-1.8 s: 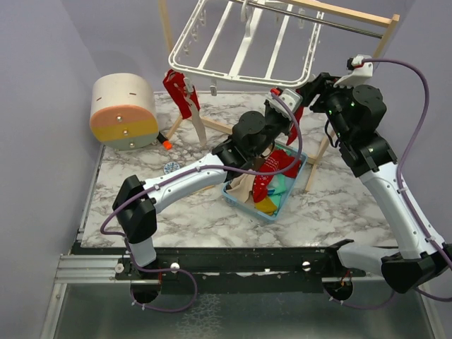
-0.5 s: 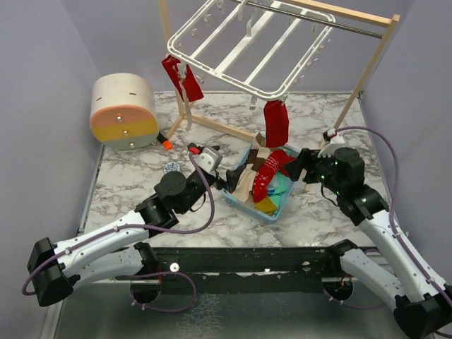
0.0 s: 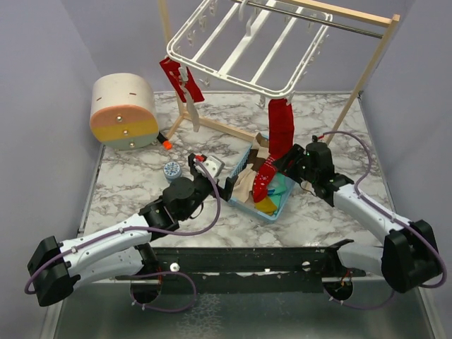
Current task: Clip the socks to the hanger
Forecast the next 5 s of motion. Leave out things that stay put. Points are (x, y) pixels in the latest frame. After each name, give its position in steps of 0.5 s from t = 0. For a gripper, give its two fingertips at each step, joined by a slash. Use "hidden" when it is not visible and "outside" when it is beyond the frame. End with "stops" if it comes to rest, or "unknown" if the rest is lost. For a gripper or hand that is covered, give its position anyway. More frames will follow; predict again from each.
red sock with white pattern: (266, 174) (266, 174) (271, 174) (279, 173) (287, 172) (289, 175) (287, 173) (279, 174) (256, 177) (247, 185) (254, 189)
plain red sock: (280, 127) (289, 120) (297, 112) (303, 104) (309, 96) (301, 101) (304, 104) (296, 112) (291, 117) stops
white clip hanger: (251, 40) (248, 37) (247, 35) (246, 34) (246, 34) (244, 33) (246, 31) (247, 34) (249, 37) stops
robot's left gripper: (215, 160)/(238, 175) (213, 161)/(236, 177) (213, 162)/(236, 177) (222, 154)/(245, 170) (252, 161)/(267, 182) (273, 159)/(277, 169) (283, 175)/(280, 181) (283, 178)/(283, 178) (258, 188)/(258, 188) (255, 199)/(255, 199) (260, 204)/(260, 204)
robot's right gripper: (274, 163)/(283, 169) (272, 169)/(275, 172) (282, 155)/(282, 155) (285, 161)/(285, 161) (288, 174)/(288, 174) (290, 181)/(290, 181) (288, 178)/(288, 178) (286, 182)/(286, 182) (281, 193)/(287, 175) (264, 171)/(264, 166) (263, 173)/(262, 168)

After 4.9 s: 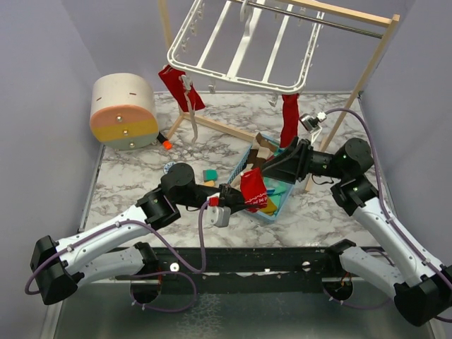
red sock with white pattern: (254, 189) (254, 188) (254, 191) (269, 194) (277, 197) (279, 198) (279, 196) (280, 197) (279, 199) (268, 194) (264, 186)
plain red sock: (290, 119) (296, 113) (299, 104) (301, 107) (300, 108) (298, 110) (296, 113) (294, 115) (295, 114) (297, 111) (298, 110)
robot's left gripper: (260, 204)/(260, 204) (260, 203)/(260, 203) (262, 205)/(262, 205) (261, 196)/(259, 209) (261, 195)/(261, 204) (268, 196)/(268, 200) (267, 184)/(267, 193) (268, 184)/(268, 194) (269, 186)/(269, 186) (263, 185)/(263, 185) (257, 172)/(257, 172)
robot's right gripper: (263, 171)/(261, 167) (264, 181)/(262, 174) (257, 183)/(256, 178) (269, 184)/(269, 184) (280, 190)/(280, 190) (282, 188)/(282, 188) (282, 188)/(282, 188) (282, 187)/(282, 187) (280, 190)/(280, 190) (278, 198)/(281, 181) (292, 151)/(305, 136)

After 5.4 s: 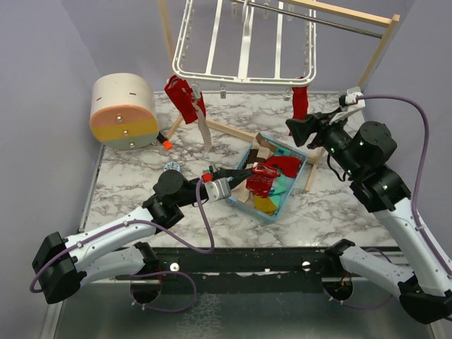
plain red sock: (299, 109) (296, 112) (295, 113) (295, 114) (296, 114) (296, 112) (296, 114) (293, 117) (296, 114) (295, 115) (292, 116)
robot's right gripper: (288, 120)/(303, 115) (289, 111)/(301, 106) (287, 105)/(296, 99) (281, 101)/(291, 94) (278, 97)/(288, 89) (280, 93)/(286, 87) (278, 94)/(287, 86) (276, 93)/(285, 85) (272, 98)/(283, 87) (273, 95)/(279, 88) (274, 94)/(278, 89)

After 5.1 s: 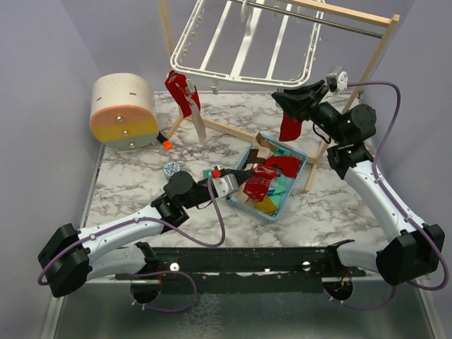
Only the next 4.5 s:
red sock with white pattern: (260, 182) (264, 161) (268, 139) (270, 129) (270, 127) (270, 125) (269, 123) (266, 125) (281, 120) (278, 117)
plain red sock: (292, 116) (295, 114) (299, 111) (299, 111) (298, 113) (296, 114) (296, 113) (295, 114) (295, 114) (299, 110)
robot's left gripper: (257, 172)/(257, 172) (263, 132)/(263, 132) (266, 119)/(266, 119) (266, 115)/(266, 115) (268, 112)/(268, 112) (269, 111)/(269, 111) (268, 110)/(268, 110) (270, 107)/(270, 107) (265, 105)/(270, 109) (236, 114)/(262, 133)
robot's right gripper: (275, 92)/(278, 88) (282, 87)/(285, 84) (283, 85)/(287, 83) (283, 86)/(287, 84) (282, 87)/(285, 85) (280, 88)/(284, 86) (280, 89)/(283, 87) (280, 89)/(283, 87) (275, 96)/(288, 87) (289, 103)/(310, 91)

